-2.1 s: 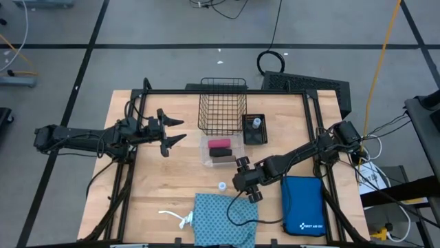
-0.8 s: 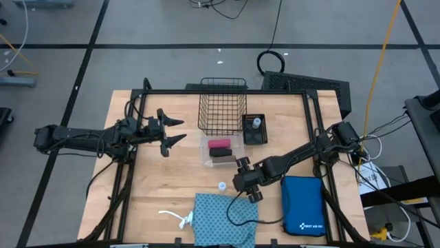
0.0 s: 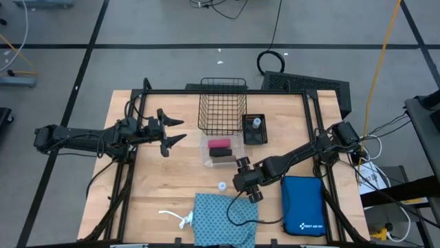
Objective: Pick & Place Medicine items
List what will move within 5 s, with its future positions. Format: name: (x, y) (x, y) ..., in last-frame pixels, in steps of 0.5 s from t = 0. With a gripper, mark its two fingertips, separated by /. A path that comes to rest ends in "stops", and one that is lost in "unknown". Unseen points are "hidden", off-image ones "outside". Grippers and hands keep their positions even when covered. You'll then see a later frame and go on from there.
robot's right gripper: (240, 186)/(237, 177) (240, 186)/(237, 177) (239, 185)/(237, 179) (239, 185)/(237, 179) (242, 183)/(240, 177) (243, 172)/(242, 165) (249, 154)/(250, 148) (252, 136)/(254, 130) (252, 122)/(254, 117) stops

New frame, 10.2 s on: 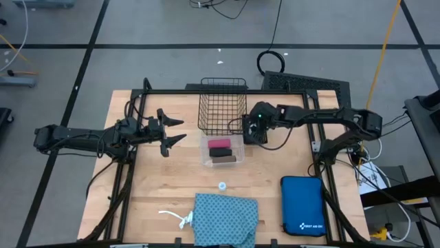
robot's right gripper: (249, 125)/(252, 119) (245, 126)/(248, 119) (239, 139)/(240, 131) (235, 156)/(236, 148) (222, 181)/(221, 171) (216, 193)/(213, 179) (220, 189)/(217, 176) (222, 190)/(220, 180) stops

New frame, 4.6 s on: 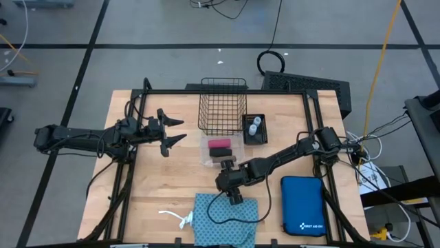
small white medicine bottle: hidden hidden hidden hidden hidden hidden (226, 180) (228, 178) (231, 174) (240, 169) (242, 159)
robot's right gripper: (220, 189)/(219, 180) (220, 188)/(219, 181) (220, 188)/(219, 181) (220, 188)/(219, 181) (220, 187)/(219, 180) (220, 184)/(219, 177) (222, 182)/(221, 174) (225, 179)/(224, 171) (230, 176)/(229, 168) (237, 170)/(237, 163) (241, 160)/(241, 153)

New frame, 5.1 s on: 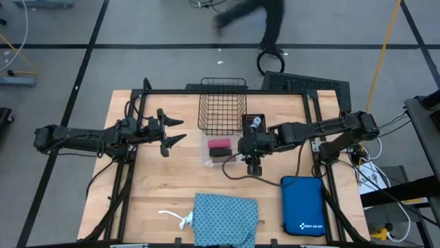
small white medicine bottle: (243, 156) (247, 144) (255, 136) (264, 132) (259, 134) stops
robot's right gripper: (241, 158)/(242, 150) (244, 144)/(246, 137) (253, 133)/(255, 126) (261, 130)/(264, 125) (256, 132)/(259, 127) (254, 135)/(257, 130) (254, 136)/(257, 130) (254, 137)/(258, 129) (254, 131)/(259, 124) (264, 129)/(267, 121) (272, 131)/(275, 122)

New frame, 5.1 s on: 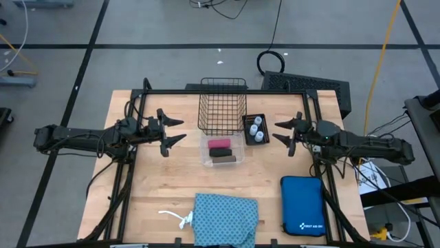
robot's left gripper: (185, 123)/(187, 134) (185, 123)/(187, 134) (185, 123)/(186, 134) (185, 122)/(186, 132) (183, 117)/(185, 126) (204, 156)/(201, 169) (215, 183)/(214, 197) (220, 205)/(220, 221) (225, 210)/(223, 225) (225, 210)/(224, 223) (223, 210)/(223, 211)
robot's right gripper: (274, 131)/(277, 122) (279, 132)/(281, 123) (280, 147)/(278, 137) (275, 145)/(274, 137) stops

